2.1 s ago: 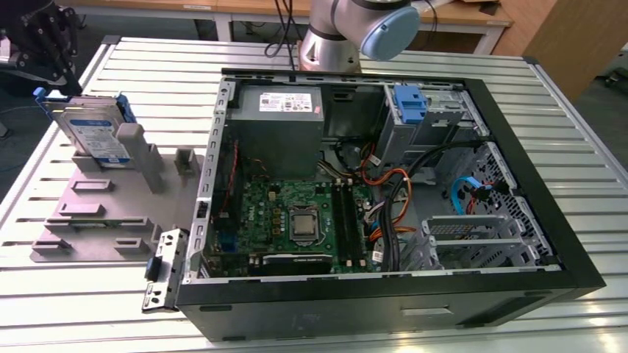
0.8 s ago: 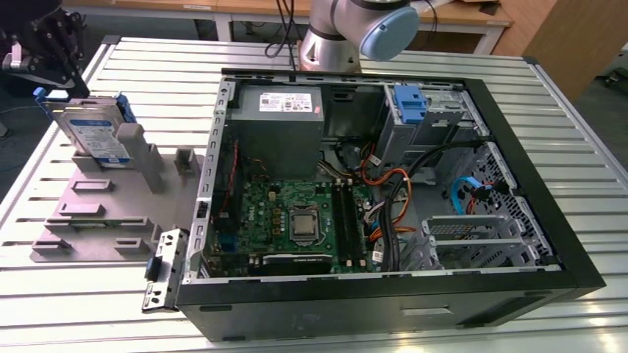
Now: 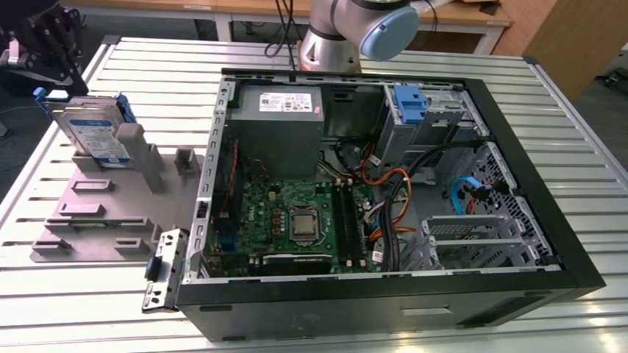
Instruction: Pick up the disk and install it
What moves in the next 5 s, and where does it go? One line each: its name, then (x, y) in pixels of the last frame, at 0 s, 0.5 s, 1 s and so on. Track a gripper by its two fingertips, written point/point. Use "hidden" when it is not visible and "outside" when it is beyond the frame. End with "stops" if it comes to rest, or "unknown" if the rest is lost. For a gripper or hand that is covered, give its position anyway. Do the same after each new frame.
black two-finger gripper: (82, 96)/(85, 92) (82, 96)/(85, 92) (81, 96)/(84, 92) (81, 96)/(84, 92) (78, 99)/(86, 88) (76, 102)/(88, 84) (74, 104)/(89, 82) (75, 107)/(91, 84) (78, 111)/(92, 88) (80, 114)/(93, 92) (81, 116)/(95, 94)

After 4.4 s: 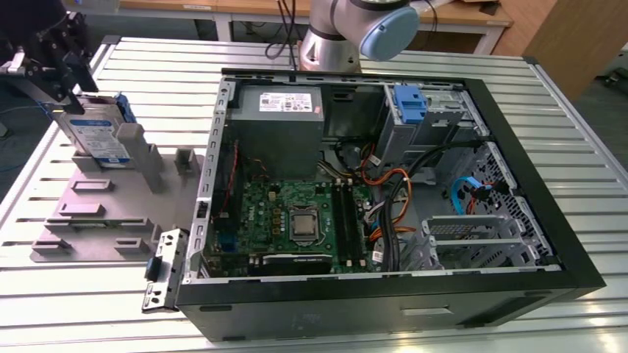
black two-finger gripper: (80, 114)/(93, 91) (81, 115)/(94, 93) (82, 117)/(96, 95) (83, 119)/(97, 97) (84, 121)/(98, 99) stops

